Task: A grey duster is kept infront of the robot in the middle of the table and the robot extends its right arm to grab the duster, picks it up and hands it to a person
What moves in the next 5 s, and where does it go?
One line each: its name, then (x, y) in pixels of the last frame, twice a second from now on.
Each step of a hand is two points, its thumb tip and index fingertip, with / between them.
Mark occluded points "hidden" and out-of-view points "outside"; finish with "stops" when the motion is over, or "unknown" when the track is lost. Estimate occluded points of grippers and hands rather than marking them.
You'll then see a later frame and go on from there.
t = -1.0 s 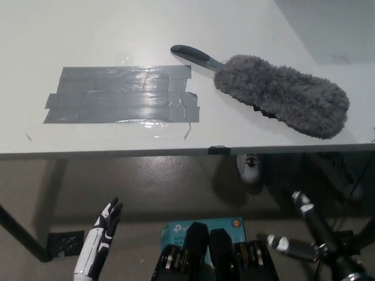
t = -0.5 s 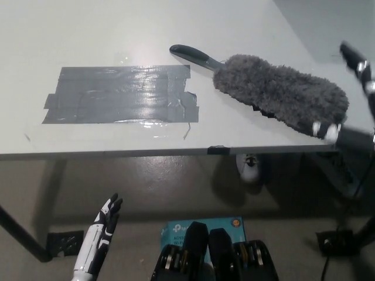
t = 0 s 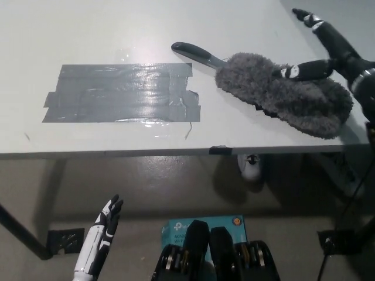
grey fluffy duster: (270, 90) (270, 90) (270, 91) (270, 91) (269, 88) (267, 85) (264, 86) (256, 90) (257, 102) (251, 128) (252, 129)
left robot hand: (118, 215)/(117, 195) (118, 214)/(117, 194) (118, 210)/(118, 188) (119, 211)/(119, 185) (120, 208)/(120, 181) (122, 204)/(121, 176) (123, 203)/(121, 176) (124, 204)/(122, 177) (128, 205)/(122, 178) stops
right robot hand: (273, 73)/(293, 10) (270, 94)/(277, 48) (268, 112)/(274, 65) (276, 118)/(281, 73) (281, 109)/(284, 75) (280, 103)/(285, 74) (273, 104)/(282, 77) (263, 111)/(276, 92) (260, 124)/(274, 111) (253, 150)/(268, 141) (254, 150)/(269, 145)

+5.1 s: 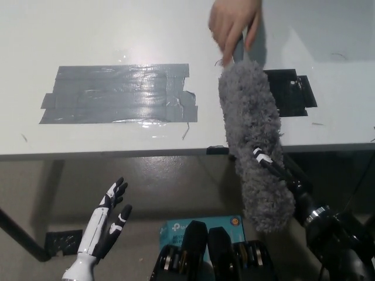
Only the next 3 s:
grey fluffy duster: (253, 128) (256, 117) (258, 89) (267, 74) hidden hidden hidden
left robot hand: (129, 205)/(122, 178) (132, 203)/(122, 175) (132, 194)/(121, 166) (130, 196)/(121, 168) (131, 199)/(121, 171) (130, 203)/(121, 176) (129, 208)/(121, 181)
right robot hand: (254, 149)/(270, 144) (260, 138)/(271, 133) (264, 152)/(258, 124) (272, 171)/(270, 143) (274, 200)/(265, 159) (261, 220)/(282, 180) (257, 228)/(280, 180)
human hand: (247, 49)/(225, 64) (253, 43)/(234, 51) (268, 14)/(245, 22) (269, 7)/(248, 13) outside outside outside

